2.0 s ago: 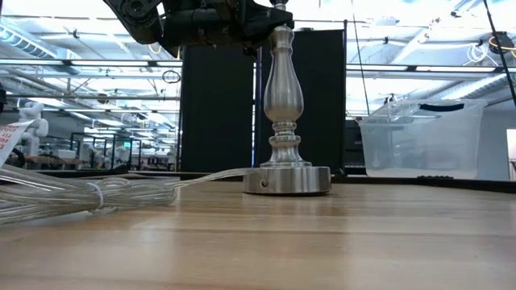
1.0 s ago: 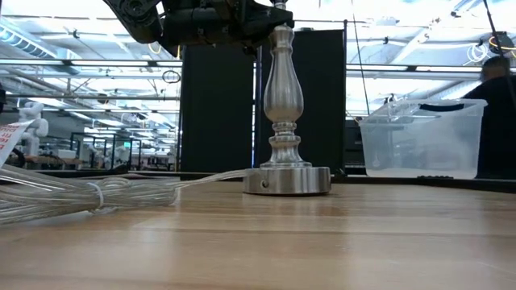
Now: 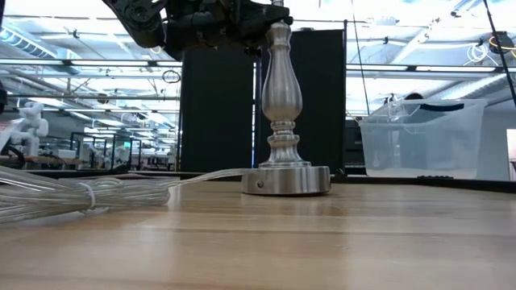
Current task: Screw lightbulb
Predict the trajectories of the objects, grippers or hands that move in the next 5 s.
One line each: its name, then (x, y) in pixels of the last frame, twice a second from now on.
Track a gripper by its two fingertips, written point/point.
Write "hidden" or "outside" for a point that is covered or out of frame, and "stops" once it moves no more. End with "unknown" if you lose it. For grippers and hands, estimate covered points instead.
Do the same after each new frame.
silver table lamp: (282, 110) (276, 110) (272, 109) (272, 109) (273, 109) (274, 109) (274, 109) (275, 109) stops
white lightbulb: hidden hidden hidden hidden hidden hidden (351, 141) (354, 149) (357, 158) (361, 168) (361, 171)
left gripper: (289, 11)/(290, 20) (286, 9)/(289, 18) (283, 5)/(286, 15) (284, 3)/(287, 14) (287, 4)/(289, 16) (287, 5)/(290, 16) (288, 6)/(290, 17) (290, 5)/(291, 19) (292, 4)/(293, 21) (294, 3)/(294, 24) (291, 5)/(289, 32)
right gripper: outside outside outside outside outside outside (327, 147)/(345, 160) (329, 154)/(347, 167) (332, 163)/(349, 176) (335, 171)/(351, 186) (333, 174)/(352, 187)

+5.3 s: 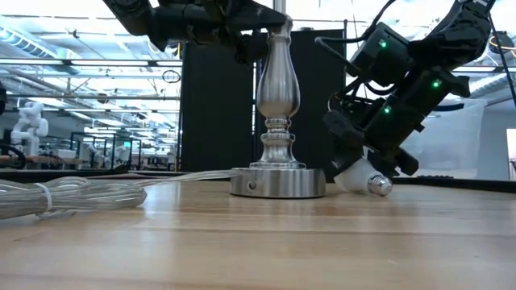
white lightbulb: (359, 175) (349, 175) stops
left gripper: (286, 18)/(281, 40) (257, 3)/(248, 7) outside outside (156, 48)/(154, 51) (145, 63)/(143, 66) (144, 70)/(142, 73) (143, 77)/(141, 80) stops
right gripper: (326, 177)/(355, 186) (325, 139)/(355, 164) (340, 99)/(357, 112) (367, 67)/(369, 69) (394, 55)/(395, 59) (405, 65)/(406, 68) (405, 65)/(407, 68) (406, 66)/(408, 69) (404, 68)/(405, 71) (400, 70)/(401, 73) (400, 70)/(401, 73)

